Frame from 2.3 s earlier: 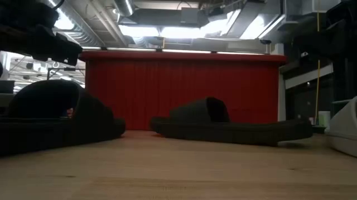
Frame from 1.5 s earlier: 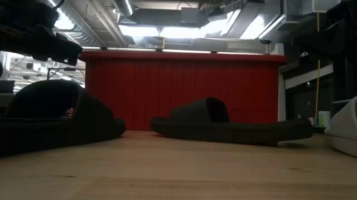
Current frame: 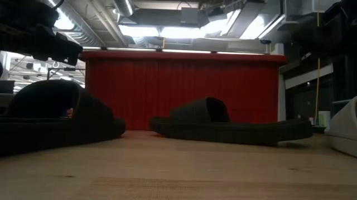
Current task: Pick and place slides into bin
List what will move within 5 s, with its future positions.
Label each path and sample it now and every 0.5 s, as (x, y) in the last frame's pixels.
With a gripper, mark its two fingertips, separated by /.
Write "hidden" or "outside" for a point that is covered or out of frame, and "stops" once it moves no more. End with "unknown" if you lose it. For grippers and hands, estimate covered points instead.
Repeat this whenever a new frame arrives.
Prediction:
left gripper: (82, 48)/(75, 63) (87, 38)/(75, 63) (90, 25)/(75, 59) (92, 1)/(80, 38) (103, 0)/(91, 21) outside outside outside outside outside outside
right gripper: (292, 37)/(293, 61) (290, 34)/(292, 61) (289, 30)/(291, 60) (290, 19)/(289, 52) (290, 0)/(286, 34) outside outside (266, 8)/(261, 19) (237, 37)/(235, 40) (221, 62)/(219, 60) (224, 79)/(217, 76)

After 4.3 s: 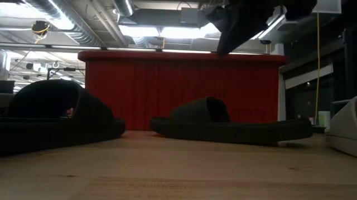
dark green slide: (228, 125) (228, 125) (228, 125) (228, 125) (224, 124) (223, 124) (223, 124) (222, 125) (221, 125) (219, 119) (213, 81)
right gripper: (220, 55)/(219, 53) (223, 72)/(218, 69) (226, 90)/(216, 85) (219, 97)/(210, 92) (210, 104)/(205, 99) (209, 103)/(205, 98) (209, 102)/(204, 98) (210, 107)/(205, 100) (209, 106)/(204, 100) (205, 98)/(203, 94) (205, 83)/(203, 79)

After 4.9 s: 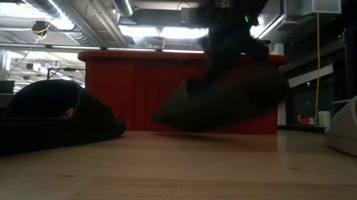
dark green slide: (220, 98) (181, 12) (168, 4) (190, 17) (210, 33) (226, 47) (231, 47) (231, 52) hidden hidden hidden
right gripper: (205, 83)/(203, 79) outside outside outside (206, 22)/(204, 20) (222, 40)/(220, 38) (229, 41)/(226, 38) (229, 49)/(226, 47) (228, 66)/(226, 63) (230, 75)/(227, 73) (231, 81)/(229, 79)

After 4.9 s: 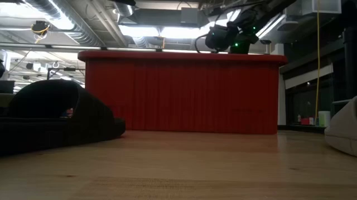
right gripper: (231, 81)/(229, 79) (232, 83)/(230, 81) (232, 83)/(230, 81) (234, 88)/(232, 85) (235, 90)/(233, 88) (236, 90)/(233, 88) (238, 91)/(230, 87) (238, 90)/(230, 87) (239, 90)/(230, 86) (235, 85)/(227, 82) (227, 77)/(221, 74)

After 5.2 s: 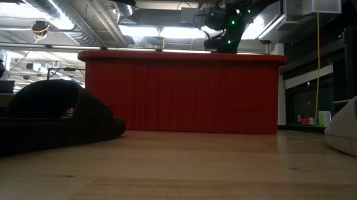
left gripper: (143, 0)/(134, 4) (143, 0)/(134, 6) (134, 0)/(126, 3) outside outside outside outside outside outside outside (15, 27)/(34, 29)
right gripper: (223, 73)/(218, 71) (215, 53)/(213, 52) (204, 36)/(202, 34) (185, 5)/(182, 3) outside (254, 0)/(250, 7) stops

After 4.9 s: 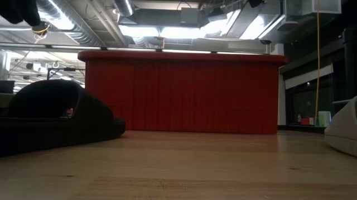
black slide: (54, 120) (54, 120) (54, 120) (54, 120) (62, 110) (103, 65) (144, 20) (159, 3) (156, 5) stops
left gripper: (16, 23)/(36, 25) (12, 42)/(30, 44) (22, 74)/(38, 69) (39, 92)/(51, 84) (42, 88)/(49, 81) outside outside outside outside outside outside

